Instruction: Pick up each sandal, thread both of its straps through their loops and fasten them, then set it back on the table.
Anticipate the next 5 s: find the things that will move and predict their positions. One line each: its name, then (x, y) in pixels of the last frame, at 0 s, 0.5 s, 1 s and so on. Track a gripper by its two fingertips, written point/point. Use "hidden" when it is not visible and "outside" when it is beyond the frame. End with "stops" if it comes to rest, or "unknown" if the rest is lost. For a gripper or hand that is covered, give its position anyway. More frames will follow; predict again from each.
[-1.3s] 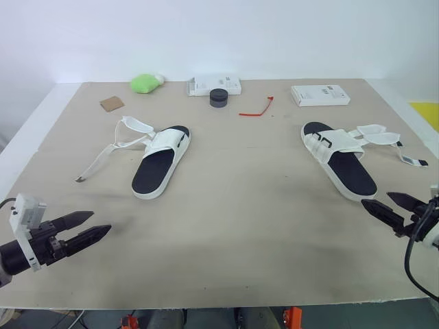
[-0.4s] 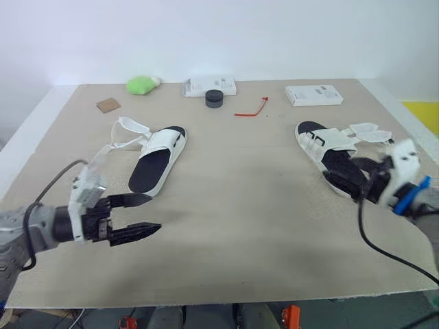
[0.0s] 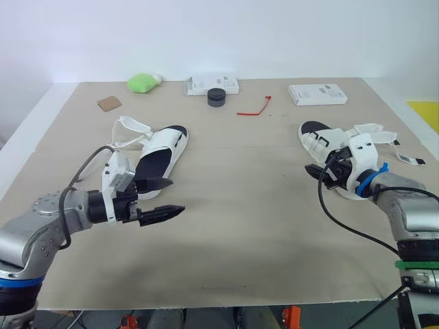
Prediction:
white and black strap sandal: (342, 156) (333, 152) (324, 149) (316, 146) (268, 172) (244, 197) (237, 208) (234, 212) (233, 210) (236, 201) (235, 197)
left gripper: (174, 182)/(185, 208) (171, 179)/(185, 203) (169, 176)/(184, 198) (167, 173)/(183, 193) (143, 184)/(157, 206) (153, 198)/(166, 223) (176, 204)/(184, 220) (197, 210)/(198, 213) (198, 217)/(199, 221) (202, 206)/(201, 210) (201, 203)/(201, 206)
right gripper: (305, 167)/(329, 155) (299, 160)/(321, 149) (294, 153)/(313, 144) (289, 147)/(305, 138) (261, 185)/(274, 168) (245, 218)/(257, 201) (239, 233)/(252, 216) (237, 238)/(249, 221) (234, 237)/(247, 219) (235, 226)/(248, 210) (234, 220)/(247, 205)

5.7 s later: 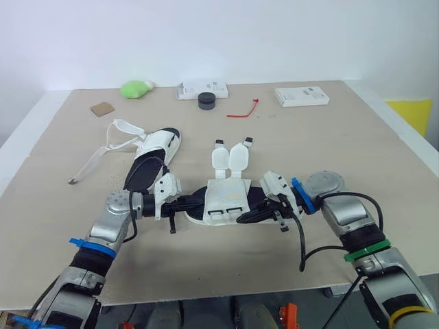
white and black strap sandal: (238, 197) (240, 197) (240, 200) (240, 203) (240, 204) (240, 204) (241, 205) (245, 207) stops
left gripper: (204, 200)/(204, 204) (206, 200)/(206, 204) (206, 204)/(206, 207) (206, 207)/(206, 210) (207, 208)/(206, 212) (208, 209)/(207, 212) (209, 210)/(208, 213) (210, 212)/(210, 215) stops
right gripper: (237, 221)/(249, 206) (237, 222)/(250, 206) (237, 224)/(250, 209) (237, 226)/(250, 211) (238, 226)/(250, 211) (239, 225)/(251, 211) (244, 224)/(253, 207) (262, 209)/(260, 186) (256, 166)/(257, 164) (248, 155)/(251, 158) (240, 153)/(244, 156)

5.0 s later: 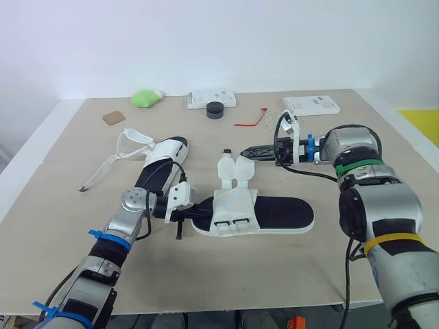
right gripper: (240, 153)/(244, 156) (241, 161)/(245, 163) (235, 154)/(238, 156) (228, 156)/(232, 158) (226, 148)/(228, 150) (229, 147)/(231, 149) (234, 174)/(233, 180) (238, 202)/(234, 210) (235, 196)/(245, 215) (255, 172)/(261, 192) (234, 198)/(229, 181)

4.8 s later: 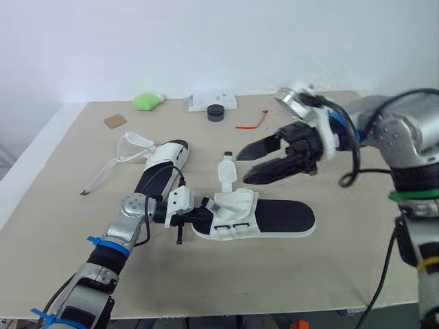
right gripper: (243, 181)/(235, 159) (220, 223)/(220, 214) (215, 215)/(214, 209) (211, 210)/(210, 205) (212, 214)/(210, 207) (213, 212)/(213, 209) (222, 193)/(223, 190) (224, 181)/(226, 179) (229, 198)/(232, 196) (237, 221)/(239, 219) (277, 271)/(273, 252)

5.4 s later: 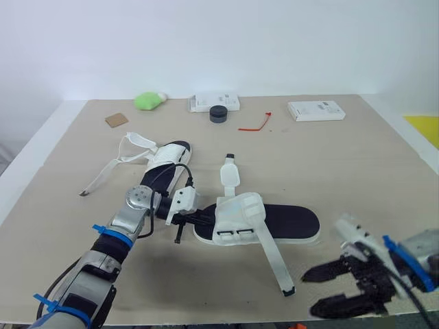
right gripper: (310, 312)/(301, 279) (294, 274)/(289, 252) (277, 236)/(276, 225) (261, 205)/(263, 203) (248, 205)/(250, 203) (246, 208)/(248, 206) (244, 210)/(246, 208) (241, 212)/(243, 210) (241, 212)/(243, 210) (241, 212)/(243, 210) (244, 218)/(246, 215)

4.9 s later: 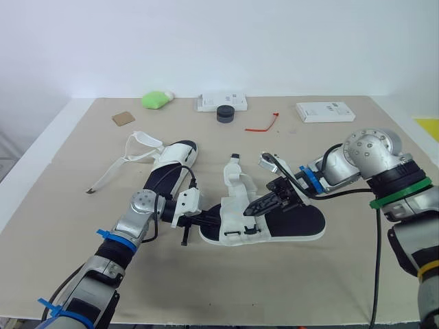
right gripper: (243, 215)/(245, 212) (248, 230)/(250, 225) (258, 235)/(261, 224) (274, 255)/(275, 239) (260, 259)/(266, 243) (258, 256)/(264, 240) (259, 256)/(265, 241) (256, 257)/(261, 245) (253, 259)/(256, 253) (248, 249)/(250, 248) (241, 221)/(242, 225)

